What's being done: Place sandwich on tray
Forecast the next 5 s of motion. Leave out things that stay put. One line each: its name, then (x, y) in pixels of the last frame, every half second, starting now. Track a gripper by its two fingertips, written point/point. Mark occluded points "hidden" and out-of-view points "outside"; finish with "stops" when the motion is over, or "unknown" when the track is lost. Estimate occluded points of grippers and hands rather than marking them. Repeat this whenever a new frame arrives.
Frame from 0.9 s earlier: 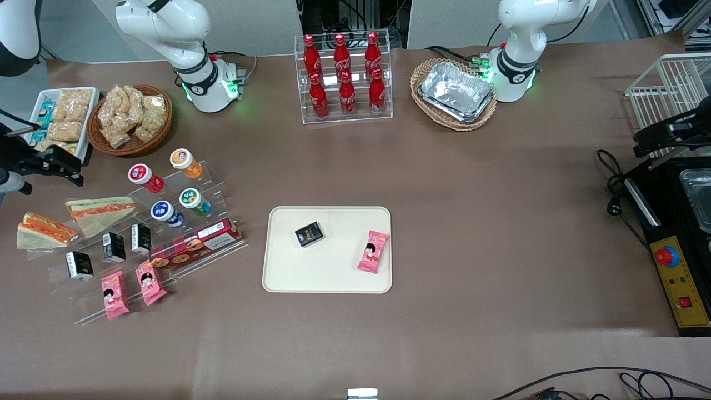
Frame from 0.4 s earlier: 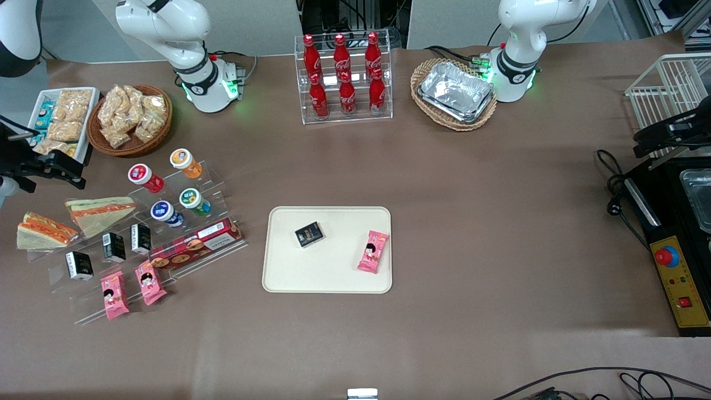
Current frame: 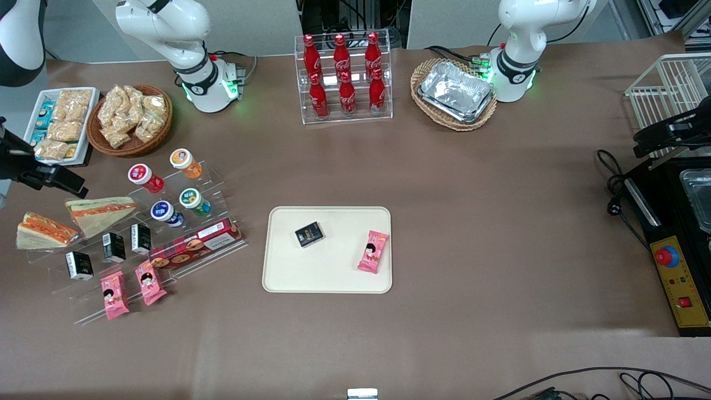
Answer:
wrapped triangular sandwich: (44, 232) (44, 232) (44, 232) (44, 232) (44, 232) (44, 232) (44, 232) (45, 232) (49, 228) (53, 224) (135, 235)
gripper: (47, 187)/(86, 195) (22, 183)/(41, 211) (15, 190)/(11, 226) (7, 194)/outside (15, 205)/(1, 239) (29, 208)/(16, 240) (42, 214)/(29, 244) (42, 227)/(36, 241) (24, 229)/(22, 236) (40, 215)/(39, 222) (134, 226)/(133, 234)

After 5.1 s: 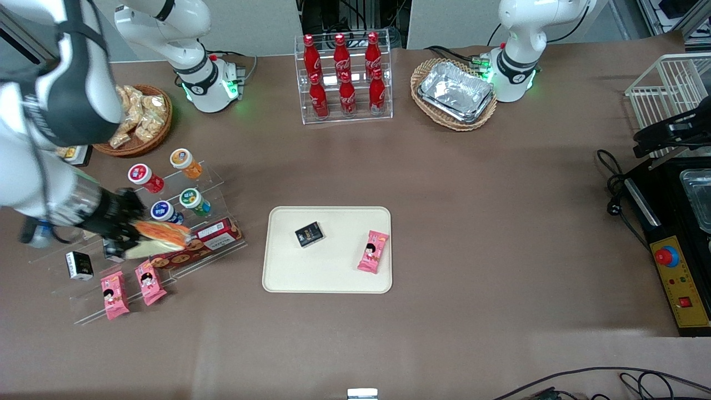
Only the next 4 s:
wrapped triangular sandwich: (157, 238) (235, 252) (288, 266) (315, 271) (326, 271) stops
gripper: (152, 230)/(151, 238) (230, 245)/(229, 252) (288, 261)/(287, 267) (319, 265)/(319, 270) (331, 264)/(330, 269) (331, 261)/(329, 276) (327, 258)/(323, 288) (284, 236)/(290, 269) (198, 222)/(225, 246)

